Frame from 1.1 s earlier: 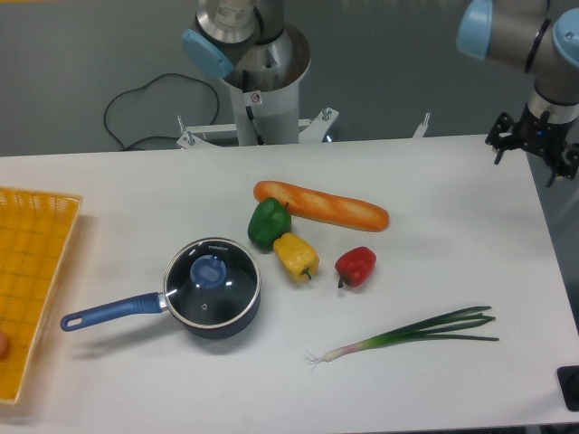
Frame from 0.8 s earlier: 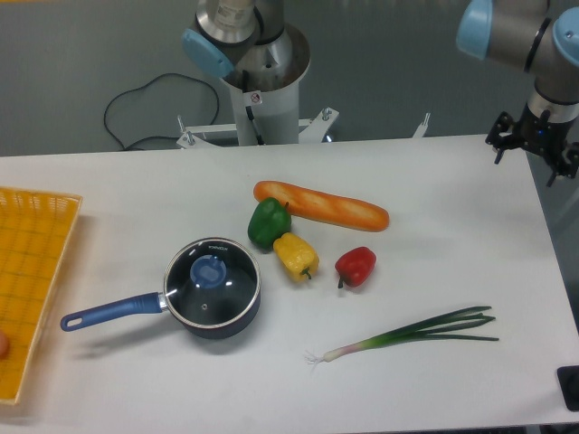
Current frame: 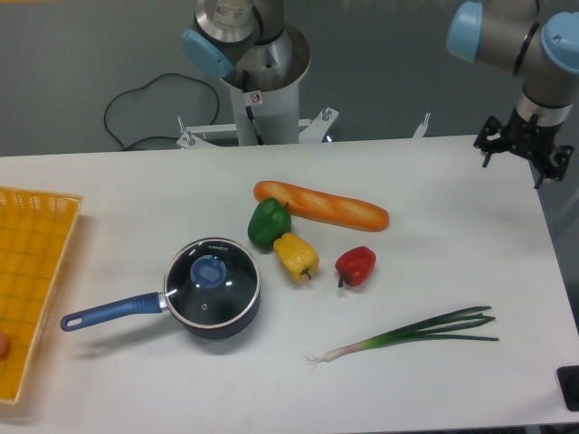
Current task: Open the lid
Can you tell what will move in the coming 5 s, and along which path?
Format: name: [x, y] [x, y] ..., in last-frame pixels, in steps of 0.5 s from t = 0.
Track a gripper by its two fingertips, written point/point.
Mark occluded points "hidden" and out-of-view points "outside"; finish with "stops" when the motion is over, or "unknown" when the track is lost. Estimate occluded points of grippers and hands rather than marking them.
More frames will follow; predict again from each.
gripper: [535, 186]/[488, 166] [523, 188]/[474, 167] [460, 221]/[410, 201] [414, 226]/[366, 207] [375, 227]/[330, 208] [318, 240]/[277, 216] [279, 247]/[239, 222] [257, 249]/[216, 225] [244, 251]/[202, 230] [237, 264]/[194, 243] [238, 270]/[194, 249]

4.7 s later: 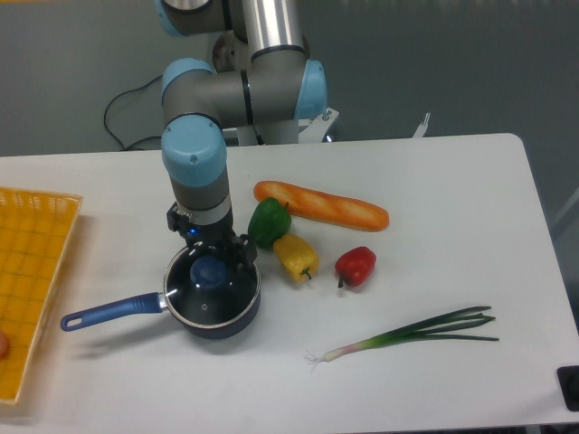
glass lid with blue knob: [212, 282] [212, 282] [212, 282] [212, 282] [212, 282] [211, 282] [210, 281] [210, 279] [211, 276] [231, 270] [257, 265]
gripper: [237, 265]/[194, 244] [237, 270]/[194, 250] [236, 276]/[193, 255] [231, 281]/[188, 260] [228, 284]/[185, 263] [226, 283]/[187, 264] [225, 280]/[189, 263] [222, 279]/[193, 265] [222, 276]/[198, 265] [239, 268]/[216, 258] [279, 264]/[255, 253]

